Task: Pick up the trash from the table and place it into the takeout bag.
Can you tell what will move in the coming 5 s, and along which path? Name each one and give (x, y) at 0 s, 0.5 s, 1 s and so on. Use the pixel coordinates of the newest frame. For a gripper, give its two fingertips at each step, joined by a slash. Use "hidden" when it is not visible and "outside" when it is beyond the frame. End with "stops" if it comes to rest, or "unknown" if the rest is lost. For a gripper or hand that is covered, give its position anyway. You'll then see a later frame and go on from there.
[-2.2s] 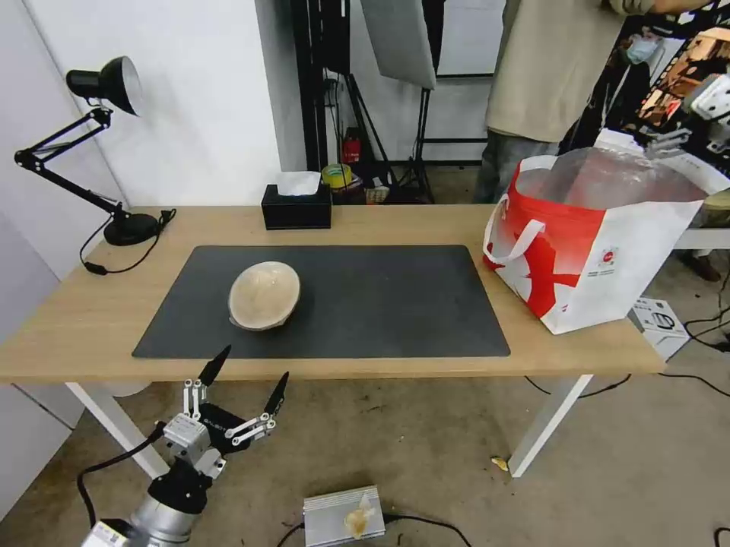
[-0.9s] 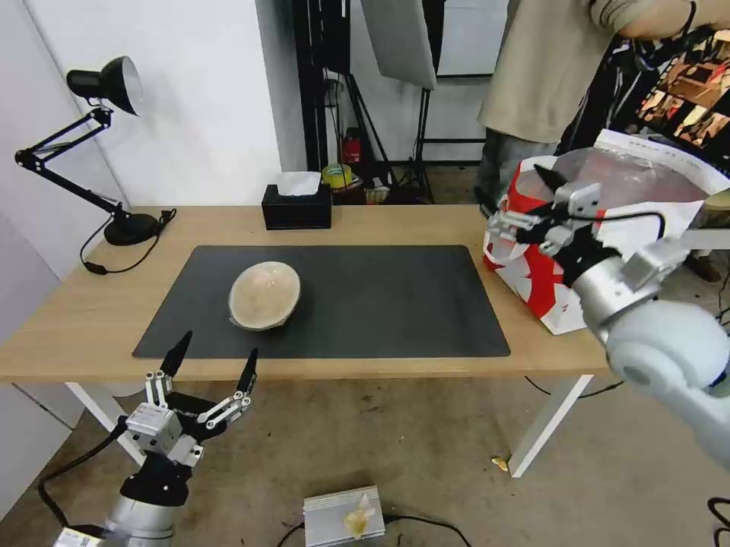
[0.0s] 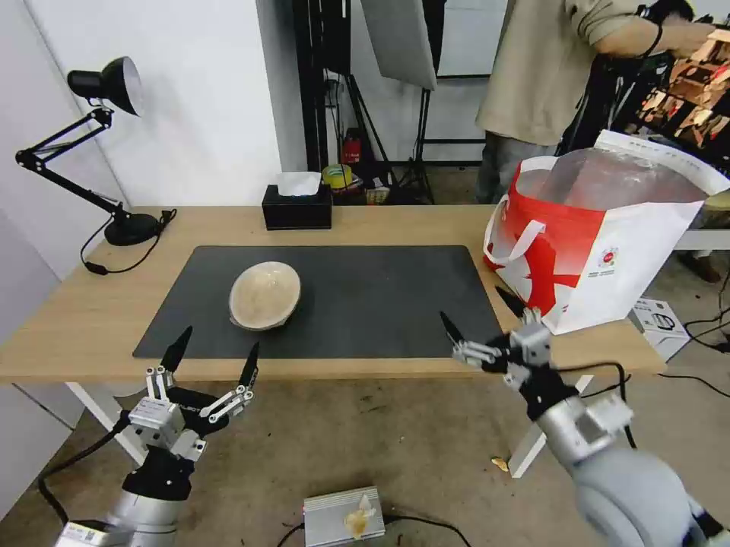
robot's left gripper: (188, 332)/(257, 348) (199, 332)/(268, 352) (210, 335)/(277, 358) (224, 325)/(285, 352) (240, 302)/(295, 330) (250, 289)/(299, 321) (262, 279)/(302, 315) (282, 288)/(316, 323) (271, 290)/(305, 325) (264, 292)/(297, 326) (258, 295)/(291, 329)
robot's right gripper: (497, 288)/(442, 313) (523, 315)/(463, 338) stops

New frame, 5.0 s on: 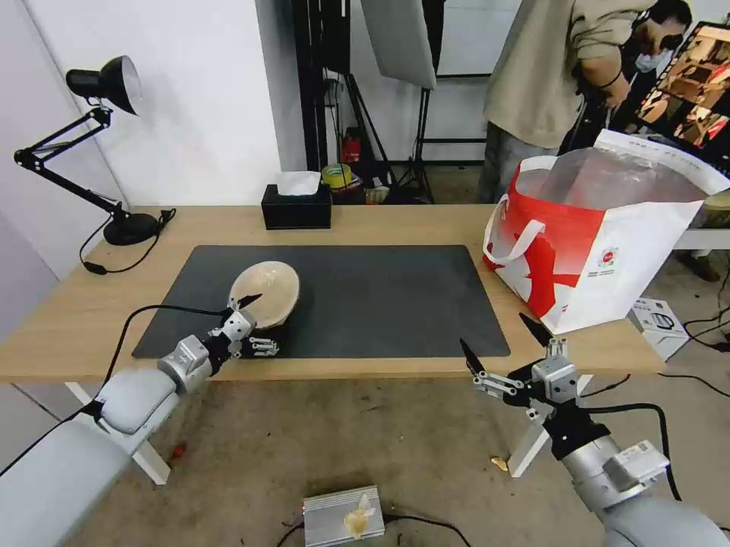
beige paper bowl: (263, 296) (265, 294) (261, 289) (261, 287) (264, 288) (269, 272) (281, 233) (341, 173) (406, 126) (471, 106) (510, 100)
robot's left gripper: (258, 295)/(291, 329) (252, 296)/(284, 329) (255, 296)/(280, 321) (270, 307)/(276, 314) (275, 309)/(276, 310) (278, 294)/(279, 296) (286, 261)/(288, 263) (357, 184)/(358, 185) (411, 161)/(412, 162) (482, 141)/(482, 142) (511, 132)/(511, 134)

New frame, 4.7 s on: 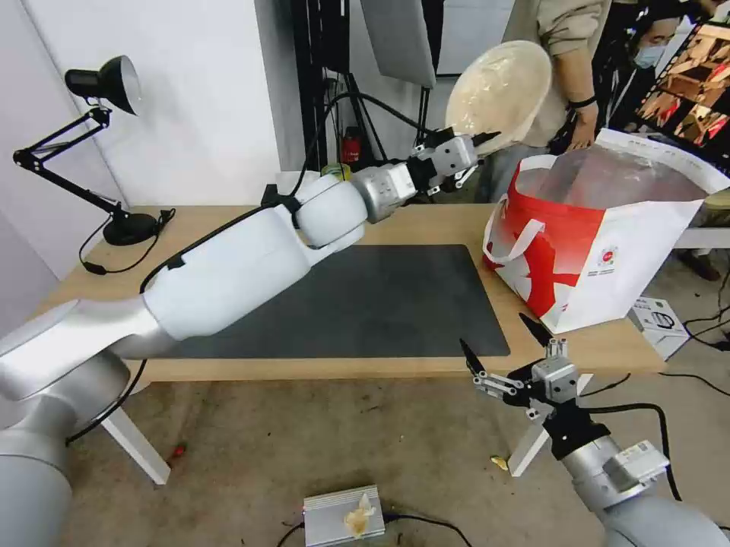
beige paper bowl: (498, 98) (518, 101) (568, 118) (599, 141) (582, 162) (566, 179) (564, 181) (560, 188) (571, 220) hidden hidden
robot's left gripper: (503, 134)/(503, 135) (518, 138)/(518, 139) (576, 156)/(576, 157) (586, 176)/(586, 177) (567, 197)/(567, 198) (551, 208)/(550, 210) (554, 207)/(553, 211) (567, 183)/(554, 222) (576, 166)/(559, 221) (589, 138)/(574, 197) (590, 104)/(590, 170)

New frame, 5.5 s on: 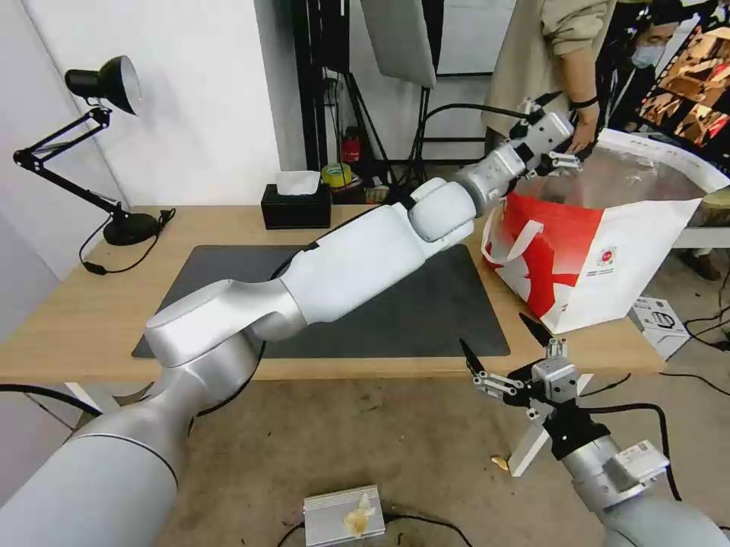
robot's left gripper: (558, 92)/(598, 141) (472, 69)/(526, 98) (403, 76)/(459, 93) (297, 101)/(352, 116) (231, 155)/(288, 174) (201, 195)/(266, 216) (189, 267)/(256, 283) (200, 307)/(267, 320) (212, 325)/(276, 340) (210, 328)/(272, 347) (213, 328)/(273, 347)

